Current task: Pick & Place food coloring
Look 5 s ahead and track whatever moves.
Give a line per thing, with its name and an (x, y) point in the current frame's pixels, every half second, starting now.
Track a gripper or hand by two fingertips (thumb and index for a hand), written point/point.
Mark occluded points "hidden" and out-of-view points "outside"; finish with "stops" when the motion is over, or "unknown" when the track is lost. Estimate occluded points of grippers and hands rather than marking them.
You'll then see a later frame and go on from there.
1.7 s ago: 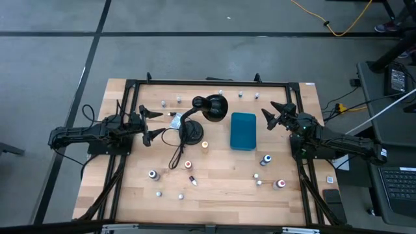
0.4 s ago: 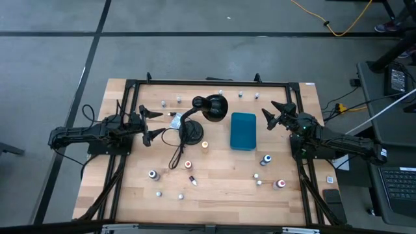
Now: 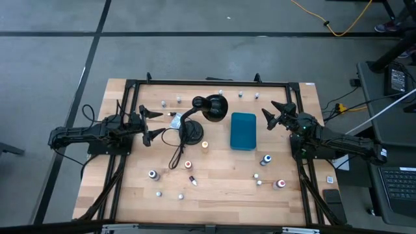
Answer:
hand on the left: outside outside outside outside outside outside (315, 224)/(316, 214) (291, 226)/(290, 201) (277, 227)/(276, 196) (274, 228)/(274, 198) (273, 229)/(274, 199)
robot's right gripper: (262, 108)/(272, 101) (263, 108)/(272, 101) (263, 108)/(272, 101) (264, 106)/(273, 99) (269, 89)/(282, 83) (265, 71)/(279, 68) (260, 73)/(274, 69) (255, 85)/(268, 80) (254, 94)/(266, 89) (252, 97)/(263, 92) (253, 97)/(261, 94)

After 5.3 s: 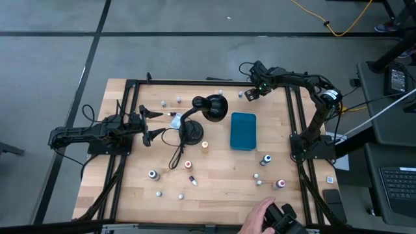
robot's right gripper: (255, 97)/(260, 94) (255, 96)/(257, 95) (258, 96)/(260, 95) (264, 101)/(266, 100) (257, 118)/(259, 116) (253, 135)/(255, 133) (249, 141)/(250, 139) (248, 144)/(250, 142) (249, 145)/(250, 142) (248, 147)/(248, 144) (247, 147)/(249, 142)

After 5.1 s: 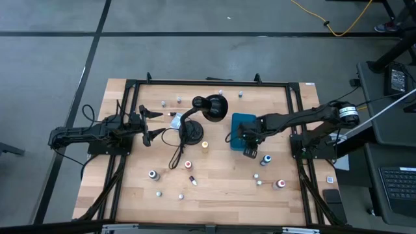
hand on the left: outside outside outside (263, 233)/(270, 212) (257, 231)/(255, 205) (248, 229)/(246, 204) (245, 228)/(244, 203) (246, 230)/(244, 204) (246, 232)/(244, 205) (250, 233)/(254, 220) outside
robot's right gripper: (247, 146)/(249, 141) (250, 129)/(252, 123) (248, 93)/(254, 85) (244, 76)/(253, 72) (239, 86)/(247, 83) (237, 92)/(245, 89) (236, 94)/(244, 91) (238, 94)/(243, 92) (240, 94)/(242, 93) (243, 92)/(245, 91) (254, 100)/(255, 98)

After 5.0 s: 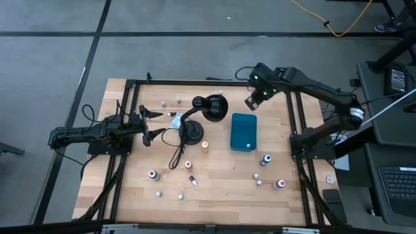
hand on the left: outside outside outside outside outside outside outside outside outside (256, 216)/(255, 197) (240, 215)/(235, 190)
robot's right gripper: (254, 100)/(255, 98) (256, 117)/(258, 115) (250, 132)/(251, 130) (249, 140)/(250, 138) (248, 142)/(249, 140) (247, 144)/(249, 138) (245, 130)/(248, 124) (244, 107)/(251, 98) (245, 85)/(252, 75) (234, 78)/(237, 68) (230, 88)/(231, 79)

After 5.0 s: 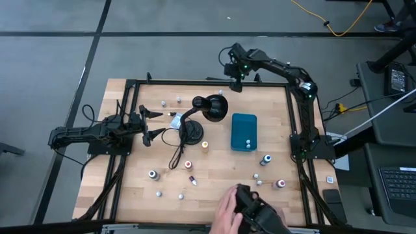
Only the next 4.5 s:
hand on the left: (240, 215)/(235, 190) (229, 218)/(226, 194) (224, 218)/(222, 196) (223, 218)/(220, 196) (222, 219)/(220, 196) (222, 219)/(219, 196) (222, 220)/(219, 197) (224, 224)/(221, 199) (229, 232)/(230, 209) outside
hand on the right: (265, 222)/(271, 207) (257, 222)/(259, 207) (252, 222)/(254, 208) (251, 221)/(252, 207) (251, 221)/(252, 207) (251, 222)/(252, 208) (252, 223)/(253, 210) (257, 227)/(259, 214) (268, 232)/(273, 226) outside
robot's right gripper: (230, 88)/(231, 79) (225, 94)/(225, 85) (222, 97)/(223, 88) (222, 98)/(222, 88) (222, 96)/(222, 90) (221, 94)/(221, 92) (222, 95)/(222, 93) (227, 95)/(227, 94) (233, 92)/(233, 91) (244, 95)/(244, 93)

